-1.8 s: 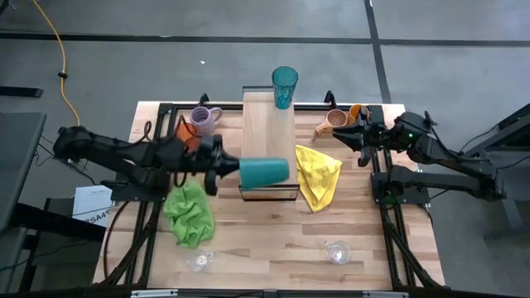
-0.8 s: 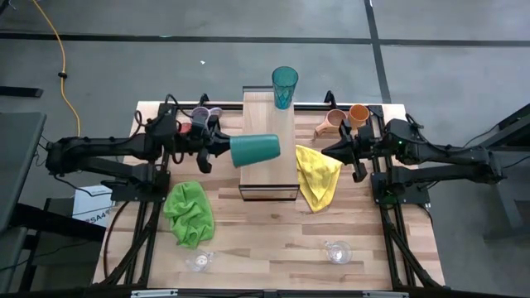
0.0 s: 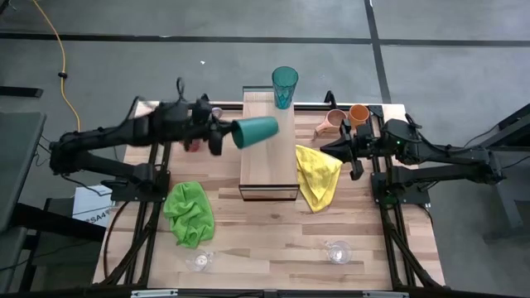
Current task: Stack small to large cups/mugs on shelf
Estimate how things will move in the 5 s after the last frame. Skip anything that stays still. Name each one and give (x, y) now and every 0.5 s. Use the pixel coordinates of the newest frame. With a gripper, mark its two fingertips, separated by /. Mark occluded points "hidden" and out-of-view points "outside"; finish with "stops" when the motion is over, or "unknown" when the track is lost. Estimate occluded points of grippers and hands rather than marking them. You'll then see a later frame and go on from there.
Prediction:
opaque teal cup: (255, 132) (247, 98) (251, 96) (253, 95) (253, 94) (254, 91) (259, 90) stops
robot's left gripper: (237, 123)/(237, 123) (234, 93)/(234, 93) (243, 92)/(243, 92) (242, 91)/(242, 91) (243, 89)/(245, 90) (248, 83)/(251, 85) (248, 80)/(252, 81) (245, 68)/(249, 71) (256, 77)/(256, 77) (237, 133)/(237, 133) (212, 145)/(212, 145)

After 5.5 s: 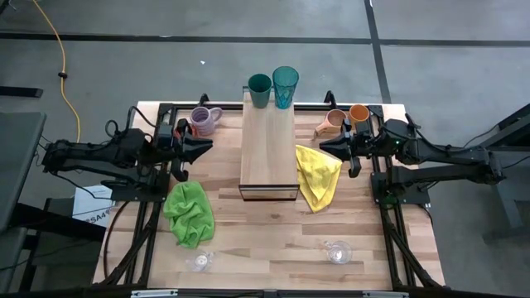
translucent red cup: (187, 137) (187, 137) (187, 137) hidden (187, 137) (187, 137) (187, 137) (186, 138) (185, 140) (189, 140) (214, 135)
robot's left gripper: (213, 142)/(213, 145) (218, 140)/(218, 150) (218, 139)/(218, 149) (208, 123)/(214, 129) (190, 135)/(199, 139) (188, 132)/(197, 136) (189, 139)/(198, 144) (191, 141)/(198, 145) (192, 144)/(193, 145) (194, 148)/(194, 148) (219, 127)/(219, 127)

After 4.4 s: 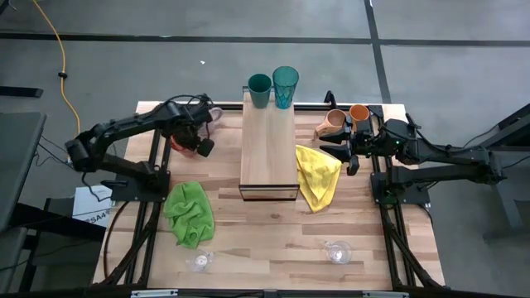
translucent red cup: (184, 142) (209, 136) (234, 131) (239, 131) (241, 130) (247, 119) (254, 108) hidden hidden hidden hidden
robot's left gripper: (193, 147)/(193, 147) (214, 134)/(215, 134) (232, 137)/(232, 137) (235, 144)/(235, 144) (235, 144)/(235, 144) (241, 122)/(241, 122) (252, 113)/(252, 113) (253, 116)/(253, 116) (253, 120)/(253, 120) stops

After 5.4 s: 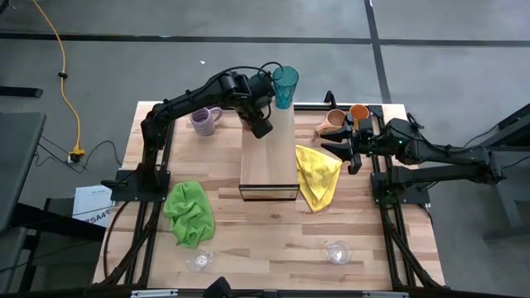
robot's left gripper: (256, 118)/(257, 119) (260, 115)/(261, 117) (261, 112)/(266, 119) (264, 93)/(273, 106) (270, 98)/(275, 112) (224, 123)/(225, 135) (209, 126)/(209, 138) (216, 130)/(215, 140) stops

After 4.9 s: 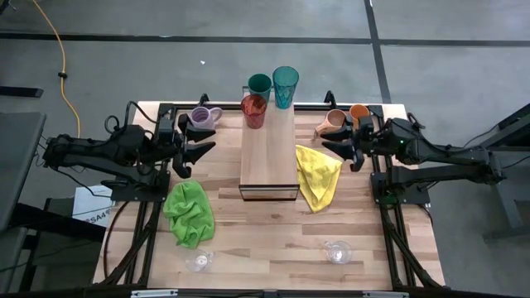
robot's right gripper: (322, 142)/(321, 136) (331, 115)/(338, 114) (357, 117)/(364, 119) (359, 115)/(366, 118) (359, 114)/(366, 118) (359, 114)/(366, 118) (360, 114)/(367, 117) (341, 112)/(348, 112) (342, 113)/(348, 111) (361, 110)/(368, 113) (363, 116)/(369, 120)

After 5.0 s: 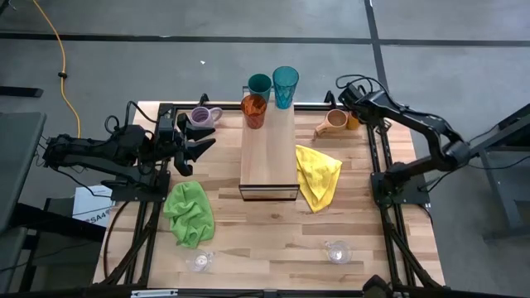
opaque orange cup: (357, 117) (357, 117) (357, 117) (357, 117) (358, 118) hidden hidden (341, 122) (333, 131) (307, 114) (300, 110)
robot's right gripper: (363, 116)/(369, 120) (360, 118)/(366, 122) (362, 118)/(366, 121) (360, 121)/(364, 124) (364, 121)/(364, 121) (375, 114)/(375, 114) (374, 99)/(374, 99) (353, 116)/(353, 116) (345, 121)/(345, 121) (320, 105)/(320, 105) (300, 108)/(300, 108)

